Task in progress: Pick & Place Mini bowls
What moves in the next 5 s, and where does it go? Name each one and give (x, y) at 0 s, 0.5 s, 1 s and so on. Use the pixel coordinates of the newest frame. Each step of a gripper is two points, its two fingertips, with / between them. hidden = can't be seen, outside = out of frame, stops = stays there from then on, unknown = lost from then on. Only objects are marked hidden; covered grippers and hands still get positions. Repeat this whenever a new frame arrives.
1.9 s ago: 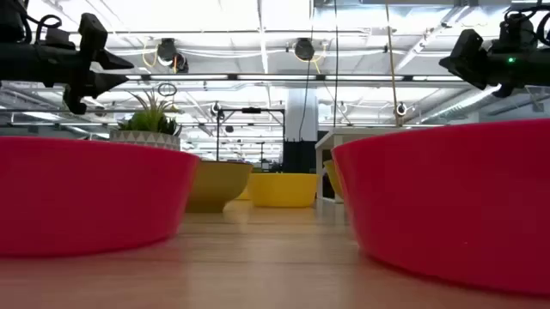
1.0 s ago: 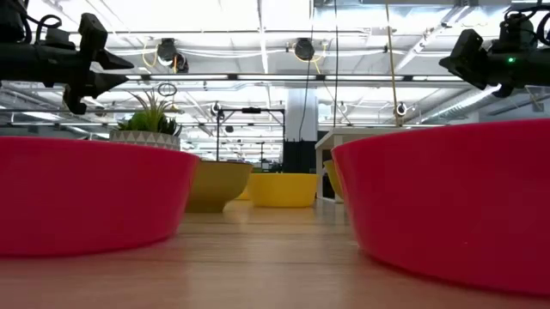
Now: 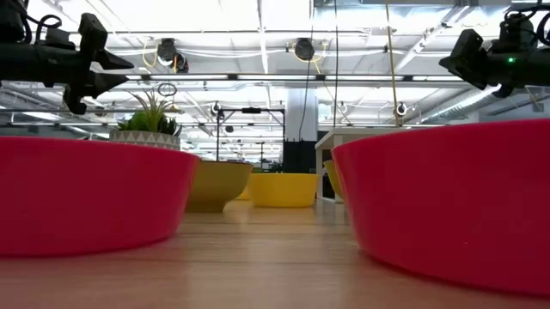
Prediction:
robot's left gripper: (130, 77)/(134, 65) (130, 77)/(134, 65) (130, 77)/(134, 65) (130, 77)/(134, 65) (130, 77)/(134, 65) (130, 77)/(134, 65) (130, 77)/(134, 65) (130, 76)/(133, 64) (139, 67)/(141, 55) (143, 50)/(137, 35) (151, 55)/(146, 42)

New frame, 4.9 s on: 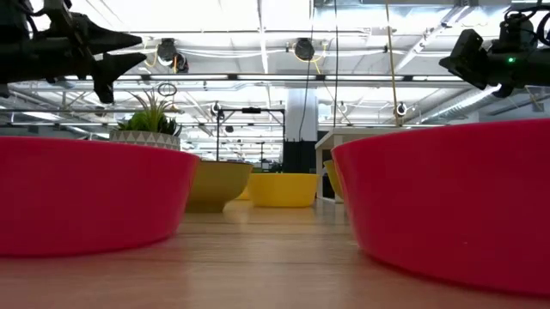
small yellow bowl: (244, 188) (244, 188) (244, 188) (244, 188) (244, 188) (243, 185) (261, 140) (280, 95) (290, 68) (294, 52) (299, 41)
robot's left gripper: (148, 56)/(143, 42) (179, 60)/(177, 49) (233, 79)/(235, 76) (246, 137)/(250, 140) (233, 178)/(237, 183) (240, 193)/(241, 195) (256, 154)/(256, 154) (286, 83)/(286, 82) (290, 58)/(290, 58) (289, 42)/(288, 41) (292, 13)/(290, 11)
robot's right gripper: (439, 68)/(448, 73) (439, 67)/(448, 73) (439, 68)/(448, 73) (439, 68)/(448, 73) (439, 68)/(448, 73) (439, 68)/(447, 74) (439, 69)/(447, 75) (439, 66)/(447, 74) (427, 75)/(430, 87) (428, 52)/(420, 69) (425, 42)/(417, 60)

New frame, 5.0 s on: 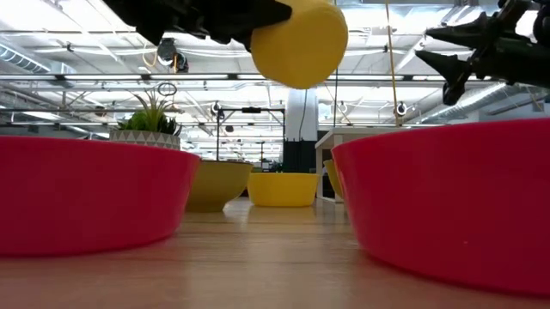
small yellow bowl: (299, 41) (297, 19) (266, 0) (261, 0) (256, 0) (273, 0) (285, 0) (295, 0) (314, 6) (326, 16) (319, 24)
robot's left gripper: (292, 13)/(290, 11) outside outside outside outside outside outside outside outside (317, 8)/outside (321, 18)/outside
robot's right gripper: (425, 42)/(417, 60) (407, 20)/(398, 38) outside/(378, 5) outside outside outside outside outside outside outside outside

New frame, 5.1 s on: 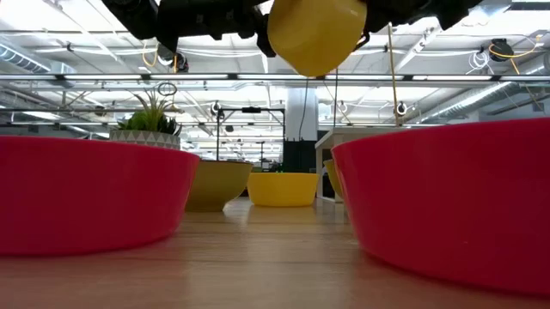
small yellow bowl: (317, 25) (315, 37) (339, 76) (359, 90) (390, 91) (433, 118) (436, 120) (433, 124) stops
robot's left gripper: (322, 19)/outside (321, 30)/(314, 2) (316, 32)/outside (318, 46)/(304, 9) (317, 52)/(318, 20) (312, 60)/(319, 33) (310, 66)/(318, 41) (309, 69)/(317, 45) (298, 77)/(315, 60) (292, 96)/(308, 81) (285, 116)/(297, 111)
robot's right gripper: outside (345, 15)/(345, 15) (367, 53)/(367, 53) (362, 54)/(362, 54) (391, 84)/(391, 84) (425, 117)/(425, 117) (424, 114)/(425, 113) (414, 112)/(418, 112) (396, 90)/(400, 91) (358, 41)/(357, 47) (331, 11)/(330, 17)

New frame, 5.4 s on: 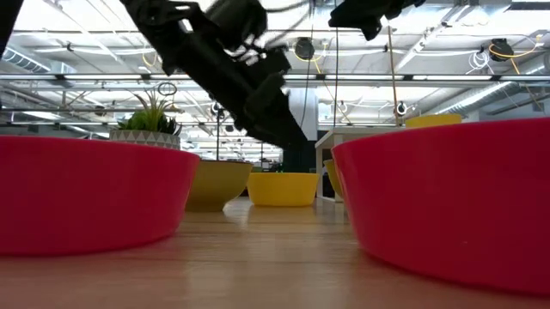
small yellow bowl: (283, 190) (281, 189) (280, 187) (293, 148) (316, 86) (331, 56) (339, 47) (359, 70) (386, 83) (414, 84) (431, 90)
robot's left gripper: (293, 151)/(308, 150) (281, 188)/(295, 194) (287, 190)/(289, 192) (310, 147)/(310, 147) (319, 52)/(319, 52) (319, 29)/(319, 27) (329, 15)/(325, 8) (343, 39)/(338, 10) (339, 58)/(341, 28) (337, 60)/(340, 37) (330, 72)/(332, 51)
robot's right gripper: (333, 18)/(331, 24) (346, 39)/(344, 44) (346, 39)/(344, 44) (347, 39)/(345, 45) outside/(353, 14) (375, 4)/(352, 22) (369, 6)/(368, 6) (375, 18)/(374, 18) (382, 45)/(382, 45) (401, 67)/(401, 67) (414, 95)/(414, 95)

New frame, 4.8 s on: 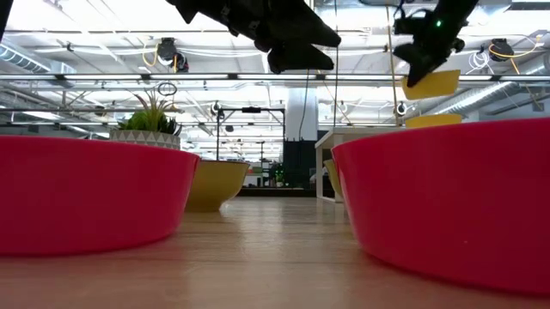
small yellow bowl: (431, 85) (431, 98) (431, 112) (432, 115) (432, 119) stops
small yellow bowl: hidden hidden hidden hidden hidden hidden hidden (36, 142) (195, 31) (258, 17) (296, 9)
robot's left gripper: (334, 64)/(337, 43) (330, 72)/(331, 53) (329, 72)/(331, 54) (328, 74)/(329, 56) (157, 141)/(157, 132) (43, 144)/(39, 137) (19, 207)/(8, 208) (32, 155)/(32, 155) outside outside outside
robot's right gripper: (410, 86)/(410, 86) (413, 104)/(413, 104) (409, 111)/(410, 111) (406, 108)/(412, 107) (383, 71)/(387, 74) (370, 54)/(373, 58) (370, 55)/(373, 58) (368, 52)/(369, 56) (346, 14)/(340, 22) outside/(324, 1) outside

